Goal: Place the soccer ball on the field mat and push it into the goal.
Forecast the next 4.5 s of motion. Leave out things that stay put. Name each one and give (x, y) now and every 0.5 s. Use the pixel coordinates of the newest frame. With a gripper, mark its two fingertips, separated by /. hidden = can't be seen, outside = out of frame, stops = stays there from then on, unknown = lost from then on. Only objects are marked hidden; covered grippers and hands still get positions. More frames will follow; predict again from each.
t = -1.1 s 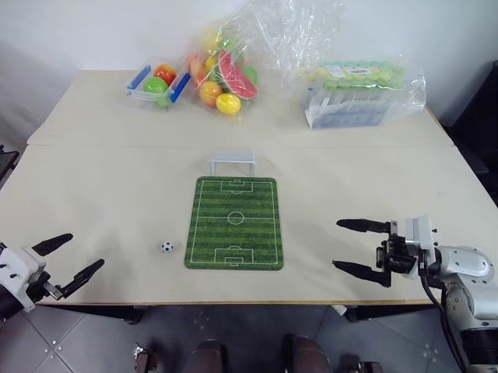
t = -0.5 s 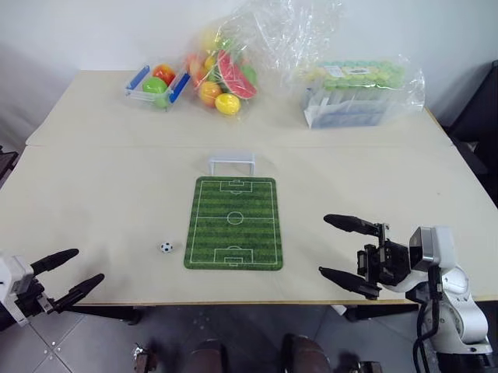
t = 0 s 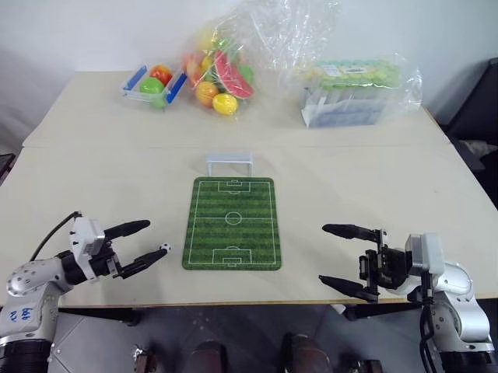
small black and white soccer ball: (167, 247) (167, 247) (184, 239) (206, 243) (215, 249) (223, 254) (223, 254) (223, 254) (225, 243) (230, 188)
left gripper: (150, 222)/(167, 251) (174, 233)/(183, 253) (195, 231)/(198, 243) (216, 232)/(219, 249) (224, 232)/(227, 255) (231, 232)/(235, 261) (212, 255)/(214, 273) (212, 276)/(213, 280) (229, 250)/(230, 255) (232, 192)/(234, 195)
right gripper: (322, 228)/(319, 277) (324, 232)/(319, 281) (333, 231)/(326, 277) (341, 234)/(336, 280) (338, 233)/(333, 279) (336, 232)/(331, 278) (328, 231)/(324, 279) (321, 232)/(319, 282) (327, 237)/(322, 284) (352, 200)/(327, 234)

